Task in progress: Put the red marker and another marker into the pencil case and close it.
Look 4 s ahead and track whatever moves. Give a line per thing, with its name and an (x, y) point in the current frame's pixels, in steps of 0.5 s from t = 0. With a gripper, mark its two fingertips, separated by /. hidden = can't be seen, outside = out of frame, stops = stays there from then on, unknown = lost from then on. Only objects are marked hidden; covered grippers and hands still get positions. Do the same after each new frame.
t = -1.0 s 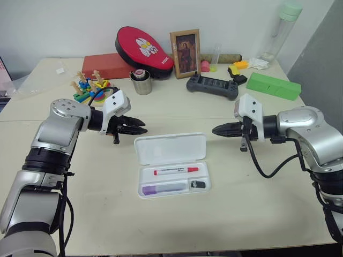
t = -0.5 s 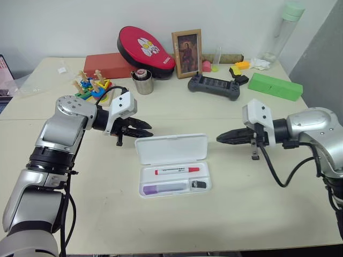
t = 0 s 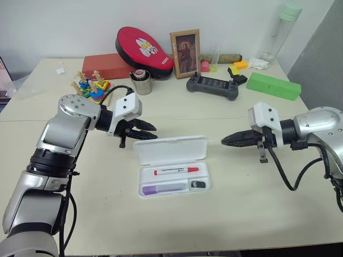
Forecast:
translucent white pencil case: (173, 167) (174, 171) (175, 176) (176, 179) (176, 180) (175, 180) (175, 180) (176, 180) (178, 179)
left gripper: (158, 137)/(156, 130) (162, 151)/(161, 144) (167, 165)/(166, 157) (174, 178)/(172, 169) (176, 184)/(175, 175) (177, 187)/(176, 177) (171, 166)/(169, 158) (148, 142)/(142, 137) (116, 149)/(108, 147)
right gripper: (221, 143)/(222, 141) (222, 140)/(222, 138) (222, 138)/(223, 136) (223, 136)/(223, 134) (223, 136)/(223, 134) (223, 142)/(224, 140) (222, 149)/(222, 146) (227, 145)/(227, 143) (242, 145)/(243, 142)

